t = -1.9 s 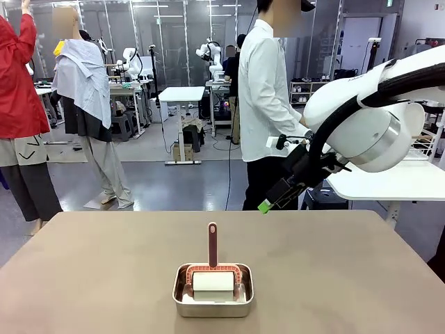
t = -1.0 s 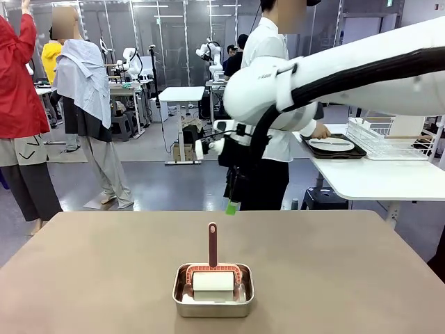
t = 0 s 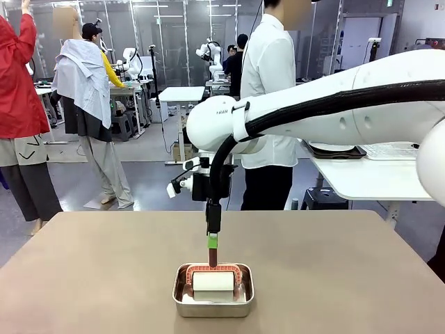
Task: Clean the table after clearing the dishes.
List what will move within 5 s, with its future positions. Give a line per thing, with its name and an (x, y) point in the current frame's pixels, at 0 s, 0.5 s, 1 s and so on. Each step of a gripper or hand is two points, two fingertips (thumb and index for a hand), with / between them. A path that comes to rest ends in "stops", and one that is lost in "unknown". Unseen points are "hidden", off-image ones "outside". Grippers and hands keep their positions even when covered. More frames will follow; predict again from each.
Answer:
pink lint roller: (213, 270) (213, 270) (213, 271) (215, 265) (219, 249) (242, 244) (277, 247) (285, 251) (282, 252) (277, 254) (281, 261)
dark gray cloth: hidden hidden hidden hidden hidden hidden (318, 120) (322, 117) (328, 114) (330, 107) hidden
hand of person in white shirt on the left: outside outside outside outside (332, 143)/(327, 148) (332, 142)/(327, 148) (332, 142)/(326, 148) (331, 126)/(330, 132) (325, 109)/(323, 117) (330, 105)/(329, 113) (340, 105)/(339, 112)
robot's right gripper: (211, 235)/(211, 246) (211, 242)/(212, 252) (212, 247)/(212, 254) (212, 252)/(212, 255) (214, 242)/(213, 245) (270, 217)/(265, 218) (303, 239)/(298, 236) (304, 242)/(299, 239) (298, 239)/(293, 235) (289, 243)/(284, 238) (291, 254)/(287, 250)

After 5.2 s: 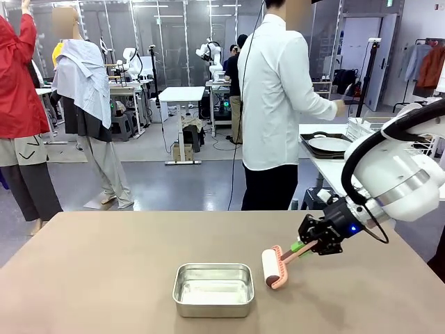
pink lint roller: (282, 264) (316, 265) (349, 267) (374, 263) (399, 259) (419, 257) (421, 260) (421, 260) (413, 248) (353, 202) (269, 187)
white plate: (331, 144) (331, 144) (331, 144) (332, 138) (333, 133) (332, 127) (345, 117) (386, 105) (399, 102) hidden (398, 126)
dark gray cloth: hidden hidden hidden hidden hidden (323, 119) (331, 120) (319, 128) hidden hidden hidden
hand of person in white shirt on the left: (344, 104)/(343, 112) (344, 119)/(343, 126) (343, 133)/(342, 141) (338, 130)/(337, 137) (332, 127)/(331, 134) (327, 124)/(326, 130) (341, 116)/(341, 122) (381, 104)/(382, 111) (403, 97)/(406, 104) outside (366, 143)/(363, 151)
hand of person in white shirt on the right: outside outside outside outside outside (316, 113)/(319, 118) (325, 110)/(328, 117) outside outside outside outside
robot's right gripper: (300, 255)/(295, 250) (336, 257)/(330, 252) (366, 255)/(359, 251) (403, 255)/(394, 252) (419, 248)/(409, 247) (426, 235)/(416, 235) (428, 239)/(418, 239) (428, 239)/(418, 238) (427, 236)/(416, 236) (361, 163)/(354, 167) (267, 170)/(265, 176)

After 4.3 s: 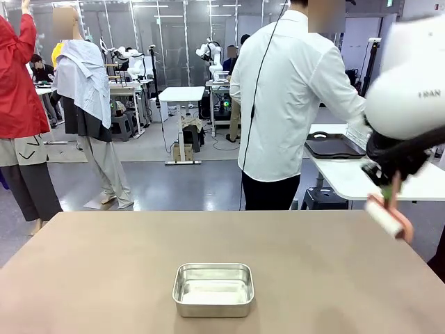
pink lint roller: (389, 212) (297, 186) (240, 209) (231, 219) (220, 235) (213, 261) (214, 271) stops
hand of person in white shirt on the left: outside (366, 143)/(363, 151) outside outside outside outside (196, 191)/(193, 198) (193, 193)/(190, 201) (189, 197)/(186, 205) (190, 206)/(187, 212) (172, 206)/(169, 212)
hand of person in white shirt on the right: outside outside outside outside (290, 166)/(286, 170) (279, 169)/(275, 173) (272, 172)/(269, 175) (272, 183)/(271, 187) (270, 200)/(272, 205) (274, 206)/(278, 212) (261, 205)/(264, 212)
robot's right gripper: (393, 192)/(385, 194) (302, 157)/(298, 162) (237, 193)/(236, 200) (225, 206)/(224, 213) (219, 216)/(218, 223) (213, 244)/(212, 250) (214, 254)/(214, 259) (216, 250)/(216, 257) (220, 240)/(218, 258) (218, 235)/(216, 256) (218, 234)/(216, 255)

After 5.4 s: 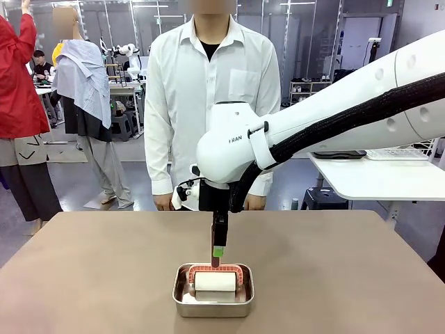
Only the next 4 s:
hand of person in white shirt on the left: (172, 207)/(168, 213) (171, 207)/(168, 213) (174, 207)/(171, 213) (176, 207)/(172, 213) (175, 207)/(171, 213) (173, 207)/(169, 214) (169, 208)/(165, 214) (164, 208)/(161, 215) (161, 209)/(157, 216)
hand of person in white shirt on the right: (246, 206)/(250, 212) (251, 207)/(254, 213) (254, 207)/(257, 213) (255, 207)/(259, 213) (254, 207)/(258, 213) (252, 206)/(255, 212) (248, 206)/(251, 212) (244, 205)/(248, 211) (241, 205)/(245, 211)
hand of person in dark shirt: outside outside outside outside outside (3, 172)/(10, 176) (4, 194)/(12, 200) (5, 221)/(13, 229) (6, 244)/(15, 253)
robot's right gripper: (218, 234)/(217, 255) (218, 234)/(217, 255) (228, 208)/(219, 221) (325, 174)/(312, 163) (434, 178)/(429, 149) outside outside outside outside

